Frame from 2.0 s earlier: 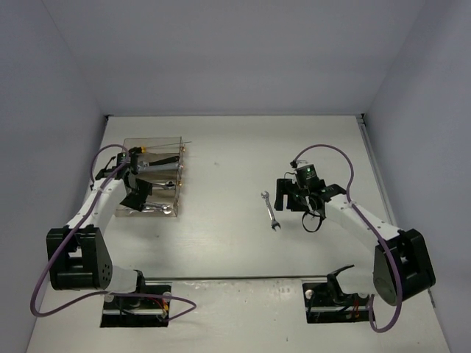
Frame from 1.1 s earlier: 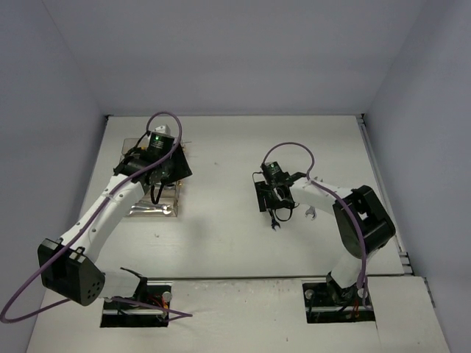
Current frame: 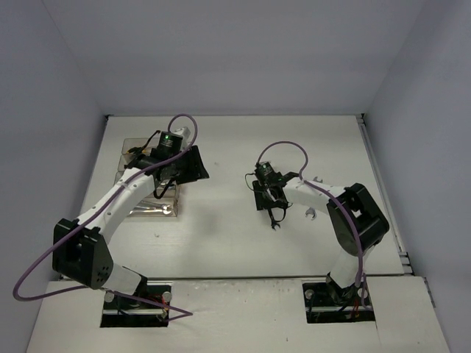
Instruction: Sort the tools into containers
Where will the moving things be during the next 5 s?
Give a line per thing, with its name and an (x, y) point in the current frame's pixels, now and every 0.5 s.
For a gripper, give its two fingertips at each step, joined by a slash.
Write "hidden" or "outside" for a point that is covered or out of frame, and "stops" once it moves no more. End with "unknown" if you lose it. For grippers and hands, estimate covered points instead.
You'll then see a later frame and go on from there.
small silver wrench: (271, 210) (265, 213) (263, 215) (257, 210) (253, 207) (252, 205) (230, 196) (174, 176) (149, 190) (148, 200) (147, 203)
robot's left gripper: (197, 178)/(207, 175) (205, 180)/(216, 178) (225, 179)/(234, 176) (236, 183)/(245, 179) (243, 187)/(251, 183) (245, 188)/(253, 185) (248, 187)/(249, 186) (174, 162)/(176, 160) (136, 180)/(137, 178) (134, 195)/(138, 189) (125, 196)/(134, 186)
robot's right gripper: (260, 211)/(270, 209) (262, 211)/(265, 210) (262, 215)/(265, 214) (253, 206)/(256, 205) (249, 202)/(252, 201) (248, 200)/(251, 199) (247, 197)/(250, 196) (251, 185)/(264, 182) (270, 185)/(284, 185) (286, 185)/(303, 188) (309, 191)/(327, 196)

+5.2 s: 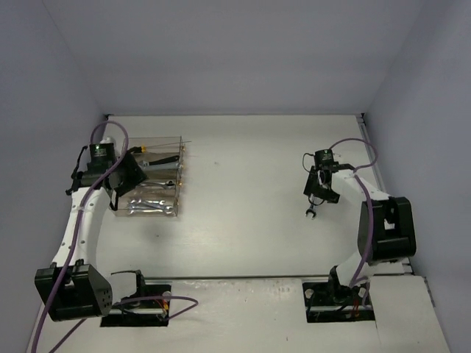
large silver wrench: (314, 198) (314, 198) (297, 199) (268, 207) (246, 205) (242, 204) (231, 200) (194, 190) (153, 191) (146, 199) (149, 202)
robot's left gripper: (135, 186)/(147, 178) (157, 181)/(170, 176) (172, 183)/(185, 179) (206, 182)/(218, 178) (224, 184)/(237, 178) (228, 189)/(241, 183) (237, 186)/(239, 185) (172, 169)/(174, 167) (129, 183)/(130, 181) (125, 199)/(129, 189) (107, 198)/(117, 185)
robot's right gripper: (311, 196)/(327, 201) (306, 194)/(318, 197) (304, 193)/(308, 194) (265, 207)/(268, 206) (243, 205)/(246, 203) (239, 203)/(242, 201) (236, 201)/(241, 199) (239, 186)/(253, 179) (248, 191)/(262, 186) (252, 192)/(267, 187) (258, 188)/(275, 183)

